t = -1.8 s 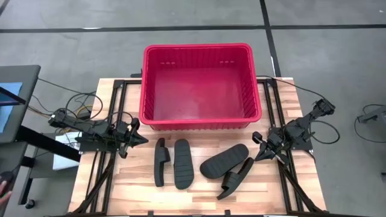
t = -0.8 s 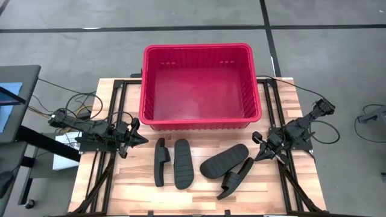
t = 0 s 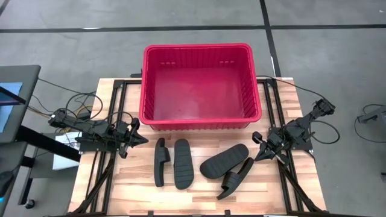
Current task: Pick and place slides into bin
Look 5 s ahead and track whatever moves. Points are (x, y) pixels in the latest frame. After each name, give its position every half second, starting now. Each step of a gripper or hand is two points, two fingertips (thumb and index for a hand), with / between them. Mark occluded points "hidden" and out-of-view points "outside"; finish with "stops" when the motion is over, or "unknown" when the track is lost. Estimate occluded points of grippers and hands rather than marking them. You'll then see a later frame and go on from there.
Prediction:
robot's left gripper: (148, 142)/(148, 143) (148, 143)/(148, 143) (149, 141)/(149, 141) (149, 140)/(149, 140) (149, 140)/(149, 140) (141, 141)/(141, 141) (145, 136)/(145, 136) (153, 145)/(153, 145) (156, 154)/(156, 154) (166, 157)/(166, 158) (165, 156)/(164, 158)

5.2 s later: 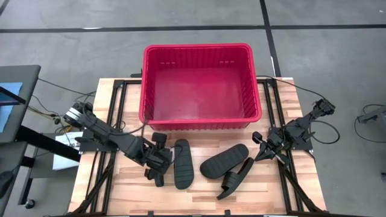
black slide sandal: (161, 162) (161, 162) (161, 162) (161, 162) (161, 162) (161, 162) (162, 161) (161, 161) (160, 162) (158, 167) (155, 173)
robot's left gripper: (164, 155)/(163, 157) (165, 156)/(164, 158) (164, 159)/(163, 162) (165, 157)/(163, 163) (166, 159)/(164, 165) (165, 155)/(163, 162) (165, 154)/(164, 160) (163, 156)/(162, 161) (162, 159)/(162, 159) (157, 162)/(157, 162) (155, 168)/(155, 168)

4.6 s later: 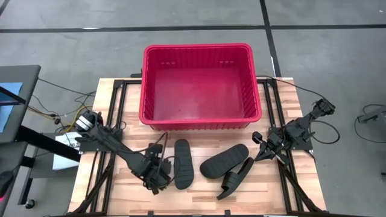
black slide sandal: (157, 168) (155, 175) (158, 173) (164, 159) (168, 130) (167, 103) (170, 93) (173, 84) (173, 84) (172, 86) (174, 87)
robot's left gripper: (156, 163)/(156, 163) (155, 167)/(155, 167) (160, 162)/(160, 162) (165, 149)/(165, 149) (167, 119)/(167, 119) (170, 92)/(170, 92) (182, 72)/(182, 72) (178, 69)/(178, 69) (173, 76)/(173, 76) (171, 75)/(171, 75) (177, 80)/(177, 80)

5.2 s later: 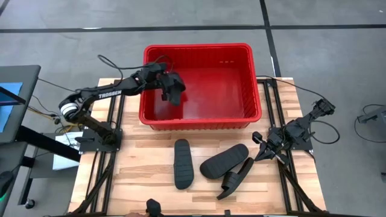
black slide sandal: (175, 89) (172, 90) (171, 91) (169, 89) (169, 91) (169, 92) (169, 93) (166, 94) stops
human hand: (149, 216)/(147, 213) outside (147, 216)/(144, 213) (147, 216)/(143, 210) (147, 216)/(143, 211) (146, 216)/(143, 211) stops
robot's left gripper: (177, 81)/(177, 81) (174, 83)/(174, 83) (173, 84)/(173, 84) (173, 82)/(173, 82) (172, 85)/(172, 85) (172, 84)/(172, 86) (170, 85)/(170, 87) stops

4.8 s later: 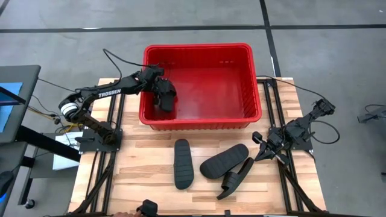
robot's left gripper: (168, 86)/(168, 89) (168, 86)/(168, 89) (167, 83)/(167, 88) (166, 83)/(166, 90) (166, 84)/(166, 90) (172, 70)/(173, 77) (180, 61)/(182, 66) (173, 61)/(173, 66) (156, 75)/(157, 81) (161, 112)/(161, 119) (160, 144)/(159, 153)

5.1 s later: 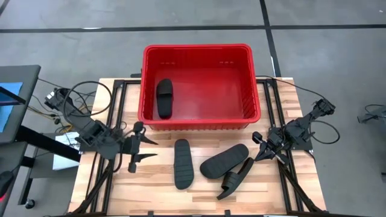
black slide sandal: (183, 164) (183, 164) (183, 164) (183, 164) (183, 164) (183, 164) (183, 164) (184, 163) (184, 163) (185, 166) (189, 174)
robot's left gripper: (158, 146)/(157, 155) (155, 157)/(152, 162) (162, 179)/(159, 181) (171, 186)/(167, 187) (170, 186)/(166, 188) (176, 185)/(171, 185) (179, 188)/(174, 188) (181, 183)/(176, 182) (185, 180)/(180, 180) (185, 185)/(185, 185) (190, 191)/(190, 192)

